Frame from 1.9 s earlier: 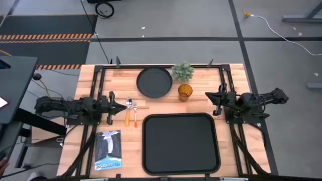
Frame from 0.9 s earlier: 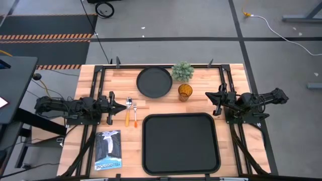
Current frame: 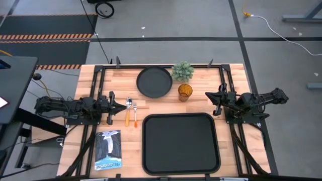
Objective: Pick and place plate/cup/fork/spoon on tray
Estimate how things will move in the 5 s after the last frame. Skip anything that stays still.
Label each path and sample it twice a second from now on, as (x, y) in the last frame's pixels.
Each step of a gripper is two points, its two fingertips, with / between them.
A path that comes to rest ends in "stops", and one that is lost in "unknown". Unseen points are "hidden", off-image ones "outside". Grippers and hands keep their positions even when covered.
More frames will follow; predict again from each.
robot's left gripper: (127, 107)/(127, 108) (127, 107)/(127, 108) (124, 100)/(124, 101) (135, 96)/(135, 98) (154, 92)/(154, 94) (166, 88)/(168, 92) (173, 82)/(176, 86) (176, 80)/(178, 84) (177, 86)/(180, 90) (181, 88)/(181, 92) (180, 81)/(182, 85)
robot's right gripper: (206, 93)/(206, 93) (206, 93)/(206, 93) (207, 92)/(207, 91) (205, 89)/(205, 89) (201, 91)/(201, 90) (202, 87)/(202, 87) (202, 89)/(202, 88) (199, 89)/(199, 88) (198, 87)/(198, 87) (199, 83)/(199, 83) (200, 84)/(200, 84)

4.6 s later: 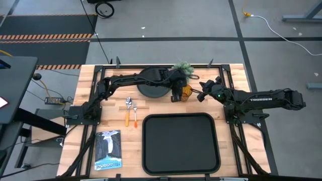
amber plastic cup: (185, 93) (185, 93) (184, 93) (184, 93) (182, 96) (187, 105) (193, 115) (197, 123) stops
robot's left gripper: (181, 85)/(182, 89) (180, 82)/(182, 85) (179, 85)/(182, 89) (179, 87)/(181, 89) (180, 88)/(180, 88) (182, 88)/(182, 88) (189, 101)/(189, 102) (194, 117)/(195, 117) (194, 116)/(194, 117) (194, 111)/(196, 115) (186, 118)/(186, 123)
robot's right gripper: (200, 83)/(200, 83) (200, 84)/(200, 84) (199, 85)/(199, 85) (199, 85)/(199, 85) (199, 85)/(199, 85) (205, 81)/(205, 81) (212, 76)/(212, 76) (211, 76)/(211, 76) stops

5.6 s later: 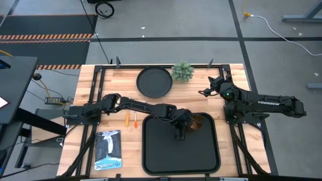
amber plastic cup: (195, 123) (198, 120) (202, 118) stops
robot's left gripper: (188, 128)/(188, 131) (191, 125)/(191, 127) (196, 122)/(196, 124) (183, 114)/(183, 115) (173, 98)/(173, 98) (170, 92)/(170, 92) (162, 94)/(162, 94) (151, 86)/(151, 86) (145, 78)/(145, 78) (140, 76)/(141, 77) (135, 75)/(138, 76)
robot's right gripper: (209, 77)/(209, 77) (208, 78)/(208, 78) (208, 78)/(208, 77) (208, 78)/(208, 78) (204, 74)/(204, 74) (202, 76)/(202, 76) (193, 82)/(193, 82) (182, 76)/(182, 76) (175, 83)/(175, 83) stops

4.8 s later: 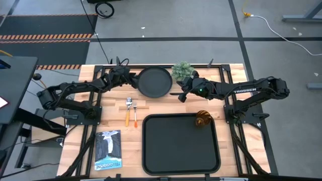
round black plate: (154, 82) (154, 82) (154, 82) (154, 82) (154, 82) (152, 87) (153, 92) (158, 101) (166, 117) (173, 130) (180, 143)
robot's left gripper: (137, 74)/(139, 76) (136, 79)/(138, 80) (133, 77)/(137, 79) (134, 79)/(138, 81) (135, 81)/(138, 82) (137, 81)/(137, 81) (141, 80)/(141, 80) (148, 86)/(149, 86) (158, 101)/(158, 102) (167, 116)/(167, 116) (175, 122)/(175, 123)
robot's right gripper: (177, 83)/(177, 83) (176, 82)/(176, 82) (175, 84)/(175, 84) (175, 84)/(175, 84) (174, 84)/(174, 84) (174, 84)/(174, 84) (174, 84)/(174, 84) (180, 79)/(180, 79) (186, 76)/(186, 76) (188, 78)/(188, 78) (189, 79)/(189, 79)

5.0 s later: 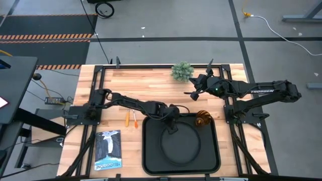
round black plate: (180, 143) (184, 145) (187, 146) (190, 147) (192, 148) stops
robot's left gripper: (175, 122)/(175, 123) (176, 125)/(176, 125) (178, 127)/(178, 127) (182, 127)/(182, 128) (183, 128)/(184, 129) (181, 124)/(183, 127) (158, 112)/(160, 115) (150, 106)/(151, 108) (146, 101)/(146, 101) (142, 101)/(142, 101) (134, 104)/(135, 104)
robot's right gripper: (189, 79)/(189, 79) (188, 81)/(188, 81) (188, 82)/(188, 82) (188, 82)/(188, 82) (188, 82)/(188, 82) (188, 82)/(188, 82) (187, 86)/(187, 86) (189, 93)/(189, 93) (192, 90)/(192, 90) (197, 93)/(197, 93) (197, 95)/(197, 95)

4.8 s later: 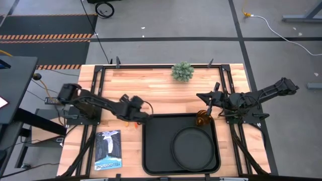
robot's left gripper: (139, 103)/(139, 103) (134, 107)/(137, 107) (134, 111)/(138, 111) (134, 112)/(138, 112) (132, 113)/(135, 113) (133, 114)/(137, 114) (135, 114)/(135, 114) (136, 114)/(136, 114) (137, 114)/(138, 114) (145, 116)/(146, 116) (156, 126)/(157, 126)

